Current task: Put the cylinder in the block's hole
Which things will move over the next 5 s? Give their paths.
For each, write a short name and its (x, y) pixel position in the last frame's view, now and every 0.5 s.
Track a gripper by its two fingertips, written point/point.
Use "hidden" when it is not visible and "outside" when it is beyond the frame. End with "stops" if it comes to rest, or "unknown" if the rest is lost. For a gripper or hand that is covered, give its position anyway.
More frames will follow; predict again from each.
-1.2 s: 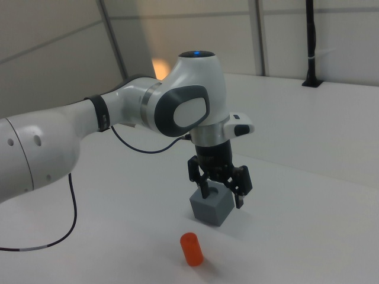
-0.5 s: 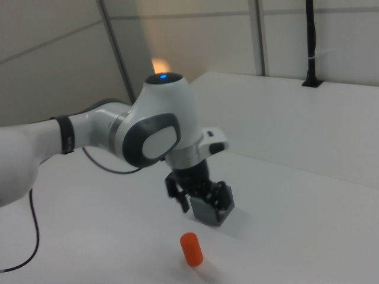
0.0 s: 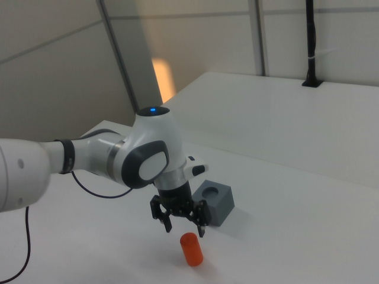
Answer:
orange cylinder: (191, 249) (194, 243) (196, 237) (202, 212) (207, 186) stops
gripper: (201, 236)/(171, 231) (205, 247)/(179, 246) (203, 235)/(186, 235) (206, 180)/(190, 177) (216, 181)/(201, 178) (211, 182)/(197, 179) (212, 184)/(197, 181) (219, 185)/(196, 181) (226, 188)/(196, 182) (234, 196)/(203, 188) (234, 201)/(203, 193)

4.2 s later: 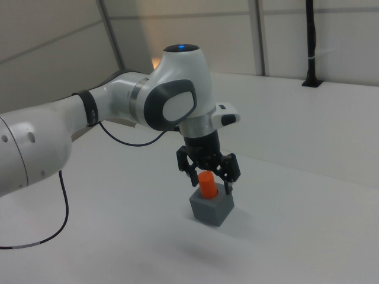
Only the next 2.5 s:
gripper: (228, 193)/(197, 186) (236, 198)/(204, 191) (233, 202)/(202, 194) (231, 205)/(200, 197) stops

